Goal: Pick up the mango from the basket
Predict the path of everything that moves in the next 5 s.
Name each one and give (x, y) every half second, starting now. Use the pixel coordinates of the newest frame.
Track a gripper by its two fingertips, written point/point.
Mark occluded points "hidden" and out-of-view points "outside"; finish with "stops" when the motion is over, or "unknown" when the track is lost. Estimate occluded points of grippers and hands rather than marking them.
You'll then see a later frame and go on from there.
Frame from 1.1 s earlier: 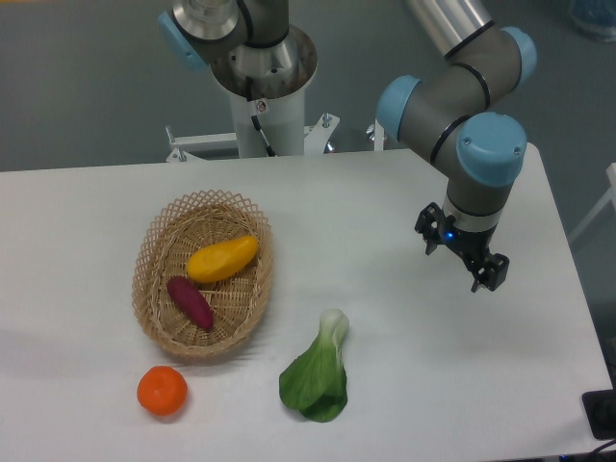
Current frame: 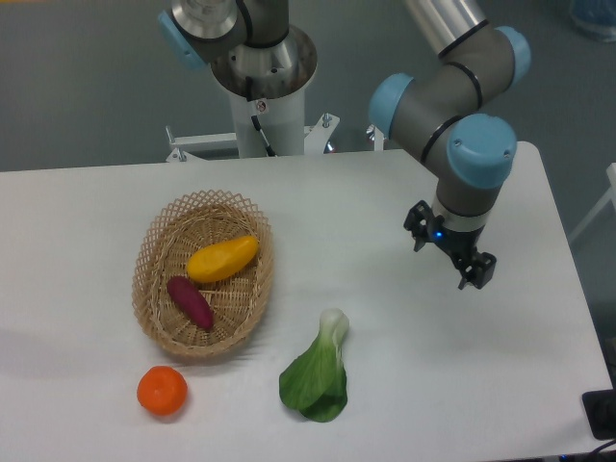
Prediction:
yellow mango: (222, 259) (222, 259) (222, 259) (222, 259) (222, 259) (222, 259) (222, 259) (222, 259) (222, 259) (224, 258) (246, 263)
gripper: (468, 281)/(426, 247) (428, 290)/(385, 256) (358, 284)/(319, 248) (285, 284)/(251, 245) (240, 280)/(211, 240) (236, 276)/(208, 236) (232, 279)/(201, 241) (225, 285)/(195, 247) (228, 282)/(201, 248) (222, 276)/(207, 256) (233, 274)/(217, 255)

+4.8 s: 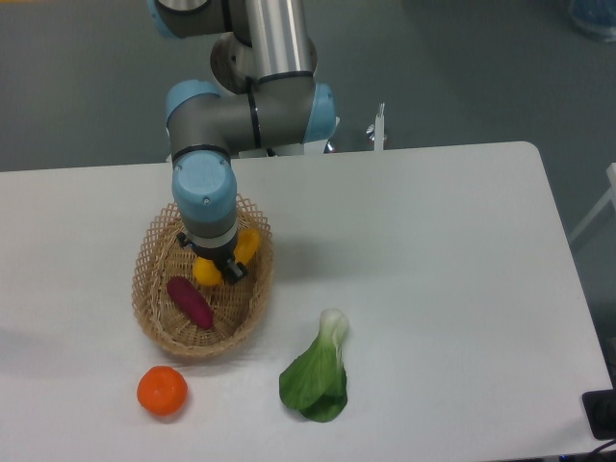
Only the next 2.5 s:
yellow mango: (226, 257) (272, 270) (341, 277) (402, 279) (439, 280) (454, 282)
gripper: (225, 273)/(210, 255) (257, 287)/(239, 269) (347, 298)/(324, 282) (429, 284)/(406, 269) (465, 290)/(442, 273) (468, 296)/(445, 279)

